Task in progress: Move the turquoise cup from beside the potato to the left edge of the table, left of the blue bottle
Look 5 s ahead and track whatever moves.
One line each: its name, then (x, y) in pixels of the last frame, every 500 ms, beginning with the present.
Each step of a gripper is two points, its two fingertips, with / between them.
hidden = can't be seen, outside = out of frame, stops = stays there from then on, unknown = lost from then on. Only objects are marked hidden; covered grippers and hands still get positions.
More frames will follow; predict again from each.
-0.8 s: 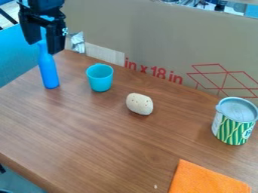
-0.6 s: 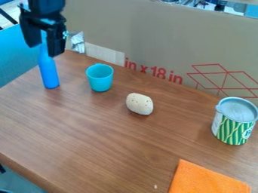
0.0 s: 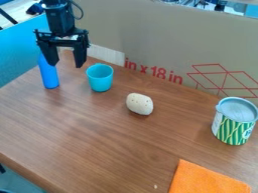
turquoise cup: (100, 77) (100, 77) (100, 77) (100, 77) (100, 78) (97, 80) (85, 80) (66, 85) (43, 92) (19, 99) (13, 105)
black robot gripper: (53, 66)/(79, 67) (56, 68)/(83, 68) (67, 72)/(94, 70) (72, 76)/(98, 73) (78, 81)/(98, 78) (81, 85)/(90, 83) (70, 83)/(77, 82) (53, 85)/(59, 85) (32, 90)/(36, 91) (12, 94)/(14, 96) (0, 100)/(5, 104)

